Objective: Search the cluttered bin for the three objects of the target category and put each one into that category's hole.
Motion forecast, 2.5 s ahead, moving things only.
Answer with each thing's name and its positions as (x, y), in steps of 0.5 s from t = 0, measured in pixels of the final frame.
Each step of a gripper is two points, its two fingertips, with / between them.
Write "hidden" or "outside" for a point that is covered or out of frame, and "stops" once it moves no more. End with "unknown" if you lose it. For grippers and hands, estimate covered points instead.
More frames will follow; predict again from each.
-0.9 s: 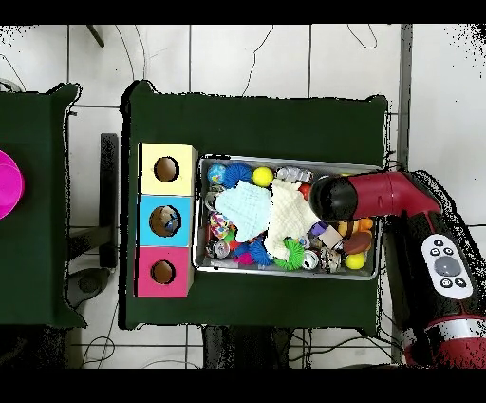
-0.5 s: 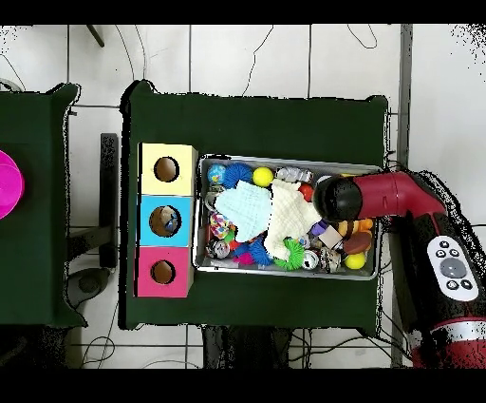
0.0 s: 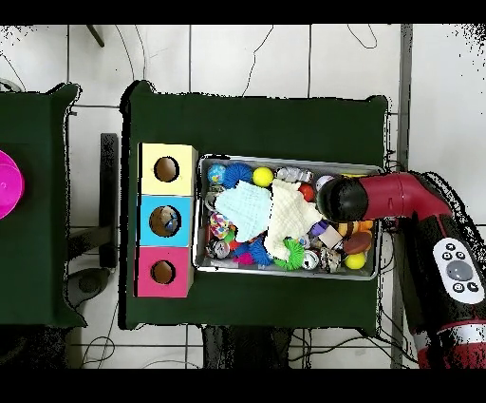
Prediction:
gripper: (340, 202)/(347, 189) (344, 201)/(350, 188) (343, 199)/(349, 186) (343, 195)/(348, 181) (338, 191)/(342, 178) (340, 185)/(341, 183)

